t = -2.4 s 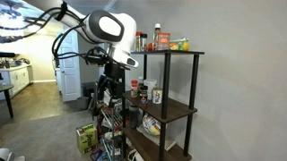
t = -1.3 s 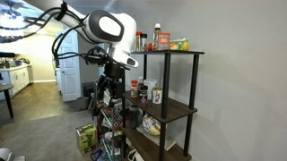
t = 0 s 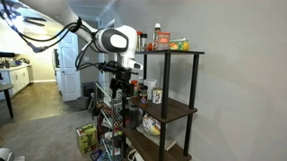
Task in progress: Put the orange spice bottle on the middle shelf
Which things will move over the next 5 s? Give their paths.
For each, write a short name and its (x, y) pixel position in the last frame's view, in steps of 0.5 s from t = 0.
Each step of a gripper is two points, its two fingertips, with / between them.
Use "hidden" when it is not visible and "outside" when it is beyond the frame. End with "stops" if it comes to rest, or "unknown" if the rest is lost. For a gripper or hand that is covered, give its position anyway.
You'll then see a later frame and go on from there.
gripper: (125, 104)/(115, 99) (132, 105)/(121, 100) (132, 105)/(122, 99) (125, 109)/(115, 104) (120, 107)/(110, 102) (127, 98)/(118, 96) (131, 98)/(124, 96) (130, 100)/(123, 97) (130, 99)/(123, 96) (123, 88)/(116, 86) (126, 72)/(122, 72)

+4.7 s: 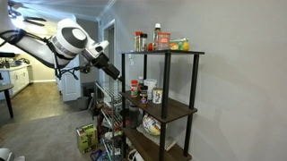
orange spice container: (164, 41) (164, 41) (164, 41) (164, 41) (164, 41) (164, 41) (164, 41) (165, 41) (160, 40) (149, 41) (139, 59)
gripper: (122, 81)/(117, 80) (129, 70)/(125, 70) (137, 54)/(134, 54) (145, 49)/(141, 50) (154, 46)/(151, 49) (160, 44)/(156, 47) (162, 44)/(158, 47) (162, 47)/(160, 48) (158, 45)/(156, 47) (146, 44)/(145, 45) (135, 64)/(134, 64)

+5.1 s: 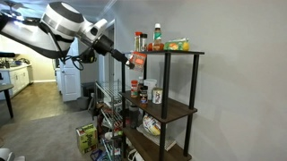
orange spice container: (138, 61) (140, 73) (143, 85) (145, 96) (148, 97) (150, 99) (153, 101) (156, 103) stops
gripper: (133, 67)/(132, 67) (126, 84)/(124, 83) (132, 97)/(129, 96) (144, 100)/(141, 98) (149, 103)/(146, 101) (148, 106)/(146, 103) (151, 106)/(149, 103) (155, 110)/(153, 107) (156, 111)/(153, 106) (147, 114)/(145, 107) (137, 117)/(136, 109)

